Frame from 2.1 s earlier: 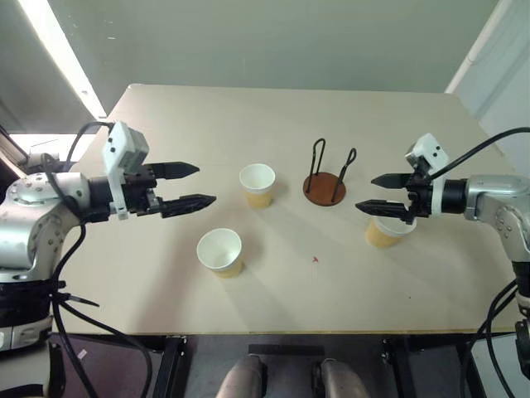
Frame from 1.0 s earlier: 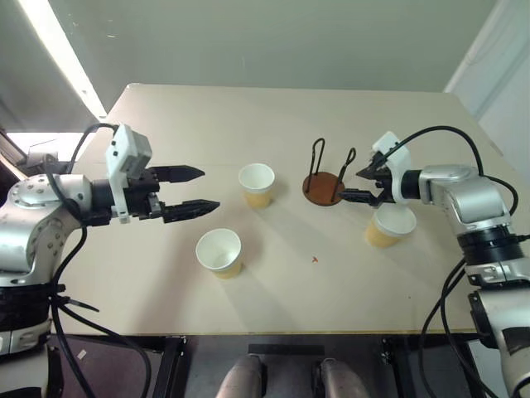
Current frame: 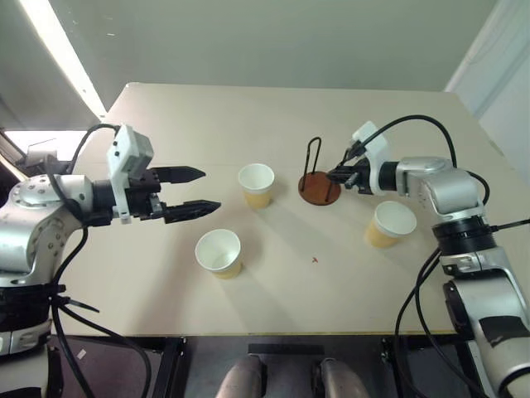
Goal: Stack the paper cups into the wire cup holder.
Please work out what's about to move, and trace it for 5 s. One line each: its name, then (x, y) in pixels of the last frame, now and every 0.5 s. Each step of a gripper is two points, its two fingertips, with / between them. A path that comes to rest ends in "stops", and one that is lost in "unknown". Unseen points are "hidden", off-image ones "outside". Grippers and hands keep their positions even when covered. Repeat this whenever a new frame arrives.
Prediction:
wire cup holder with round wooden base: (322, 176) (321, 194) (316, 242) (313, 244) (313, 244) (313, 244) (313, 244) (313, 244) (314, 244) (316, 245) (318, 245)
yellow and white paper cup: (220, 253) (220, 253) (218, 253) (218, 253) (218, 253) (215, 255) (215, 255) (223, 243) (248, 213) (306, 161) (322, 192)
left gripper: (206, 174)/(221, 204) (221, 192)/(228, 226) (242, 208)/(240, 248) (243, 207)/(242, 247) (243, 197)/(244, 238) (211, 239)/(201, 284) (215, 245)/(202, 289) (228, 244)/(220, 272) (245, 223)/(249, 233) (297, 161)/(303, 178) (316, 189)/(320, 206)
right gripper: (331, 172)/(326, 176) (334, 189)/(331, 194) (330, 235)/(330, 245) (334, 230)/(335, 256) (358, 205)/(356, 245) (352, 195)/(358, 240) (348, 196)/(358, 243) (350, 190)/(360, 239) (358, 181)/(366, 230) (380, 175)/(383, 222) (392, 181)/(389, 229)

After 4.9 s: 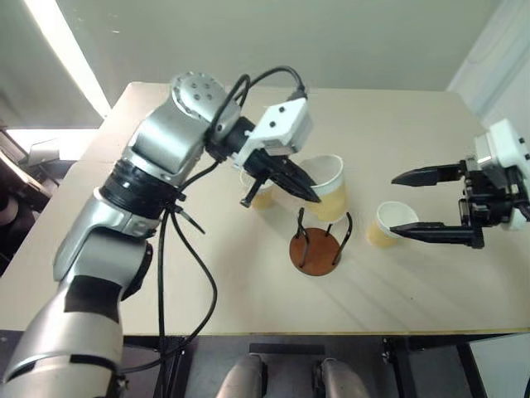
yellow and white paper cup: (322, 188) (321, 209) (320, 235) (320, 235) (319, 234) (318, 234) (318, 234) (318, 234) (321, 233) stops
yellow and white paper cup: (392, 225) (394, 225) (394, 225) (394, 225) (391, 223) (392, 222) (382, 189) (337, 188) (332, 208) (324, 223) (325, 226)
left gripper: (316, 184)/(320, 201) (316, 207)/(318, 222) (329, 208)/(312, 237) (296, 143)/(287, 191) (237, 156)/(235, 201) (229, 164)/(226, 208) (223, 171)/(219, 214) (229, 181)/(221, 223) (231, 182)/(223, 225) (237, 179)/(229, 222) (247, 169)/(243, 216)
right gripper: (391, 182)/(389, 229) (394, 180)/(390, 227) (397, 182)/(393, 228) (402, 204)/(399, 246) (397, 216)/(397, 253) (393, 228)/(391, 242) (395, 193)/(383, 209) (352, 192)/(343, 211) (342, 214)/(340, 230) (334, 200)/(339, 221) (348, 134)/(343, 170)

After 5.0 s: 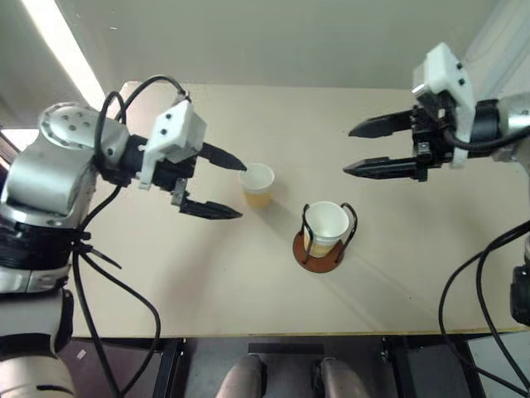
yellow and white paper cup: (257, 185) (257, 185) (258, 185) (259, 185) (266, 179) (282, 164) (324, 177) (333, 197) (333, 211) (333, 220) (331, 219)
left gripper: (247, 169)/(243, 216) (253, 167)/(248, 206) (251, 172)/(245, 209) (262, 179)/(256, 212) (265, 189)/(266, 200) (277, 171)/(282, 184) (316, 177)/(321, 197) (326, 195)/(330, 213) (340, 205)/(331, 226) (345, 187)/(327, 222) (323, 134)/(322, 179)
right gripper: (348, 134)/(343, 170) (365, 148)/(359, 181) (365, 151)/(359, 183) (364, 148)/(358, 181) (376, 164)/(376, 202) (394, 169)/(400, 207) (401, 158)/(406, 195) (410, 155)/(412, 192) (417, 147)/(417, 184) (420, 140)/(417, 176) (408, 138)/(404, 169)

